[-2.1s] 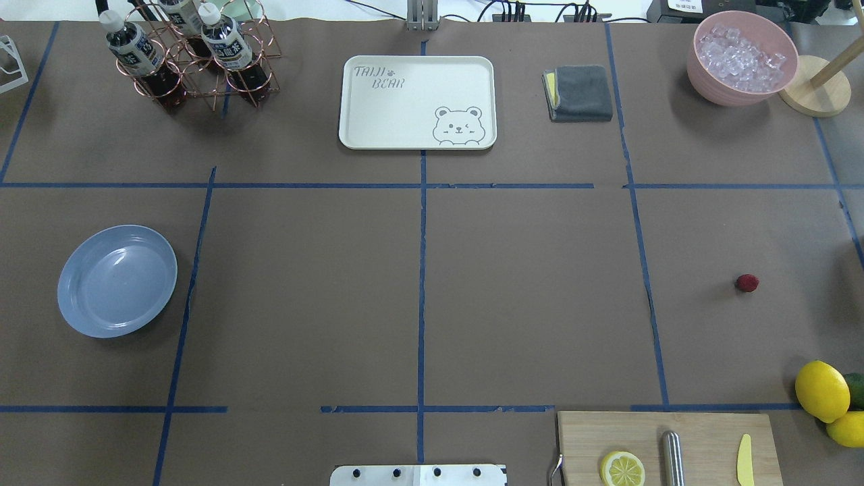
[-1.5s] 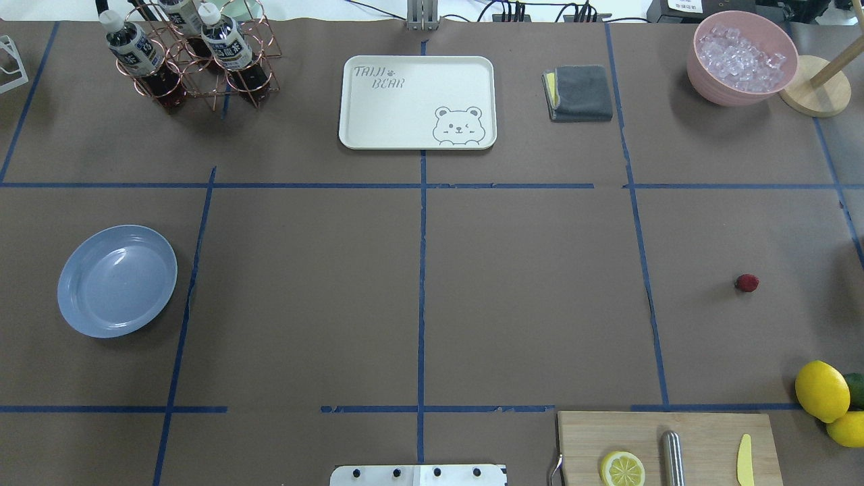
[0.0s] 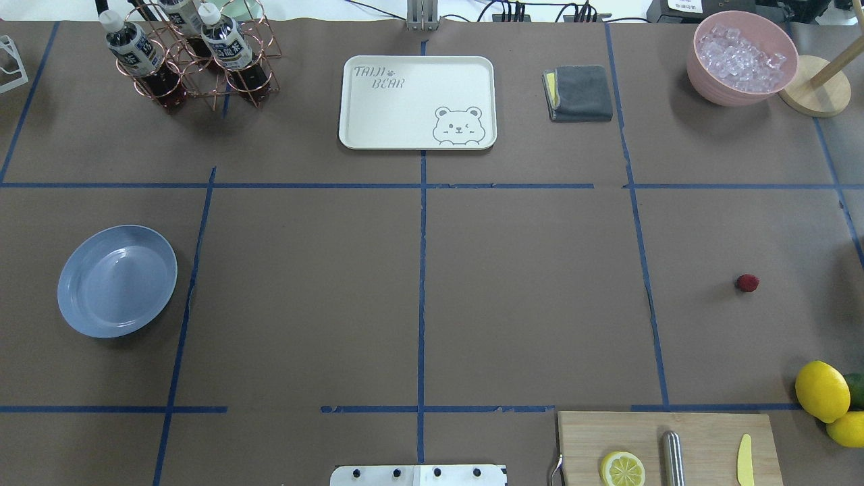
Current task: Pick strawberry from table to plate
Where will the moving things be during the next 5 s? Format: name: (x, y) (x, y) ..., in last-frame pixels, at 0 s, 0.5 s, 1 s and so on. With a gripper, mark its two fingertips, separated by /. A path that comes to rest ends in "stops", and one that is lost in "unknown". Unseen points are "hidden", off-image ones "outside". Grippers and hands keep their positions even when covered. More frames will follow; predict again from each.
blue plate: (117, 281) (117, 281) (117, 281) (117, 281) (132, 279) (215, 272) (360, 260) (429, 277) stops
robot's left gripper: outside (12, 203)/(48, 219) (46, 253)/(68, 259) (62, 268)/(82, 274) (79, 269)/(80, 270) (138, 249)/(140, 250) (301, 244)/(303, 244) (378, 275)/(380, 275) (378, 278)/(380, 277) (372, 276)/(381, 275) (322, 246)/(364, 249)

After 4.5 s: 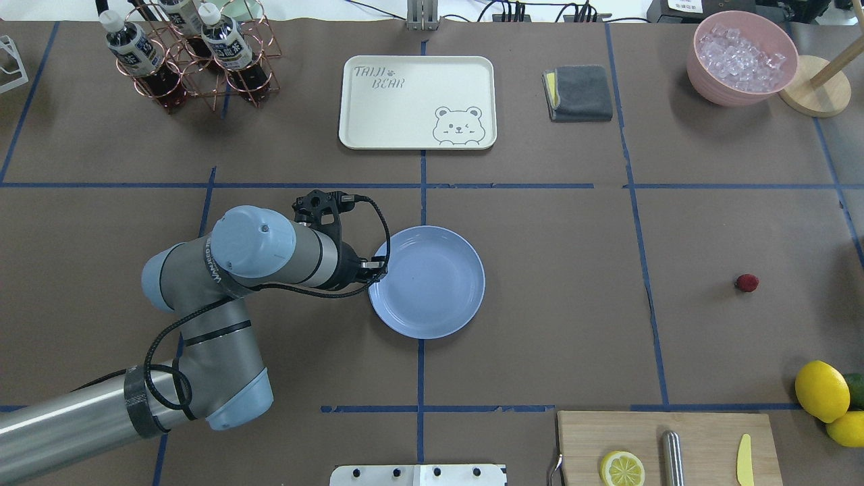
robot's left gripper: (372, 276)/(381, 275) (321, 246)/(363, 249) (149, 139)/(199, 163) outside outside stops
robot's right gripper: outside outside outside outside (834, 201)/outside (757, 247)/(804, 238) (738, 276)/(782, 263) (728, 282)/(769, 269) (724, 285)/(764, 271) (725, 286)/(763, 273) (733, 282)/(748, 277)

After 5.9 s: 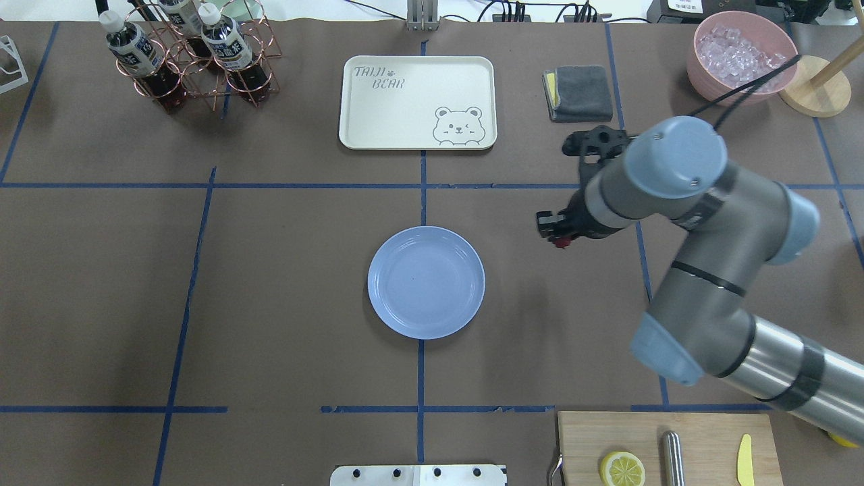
red strawberry: (562, 239) (468, 251) hidden hidden hidden (429, 279) stops
robot's right gripper: (553, 236)/(571, 235) (447, 251)/(466, 252) (416, 272)/(434, 273) (418, 276)/(435, 277) (418, 276)/(437, 277) (402, 256)/(453, 260) (501, 153)/(554, 153) (701, 102)/(753, 91) outside outside outside

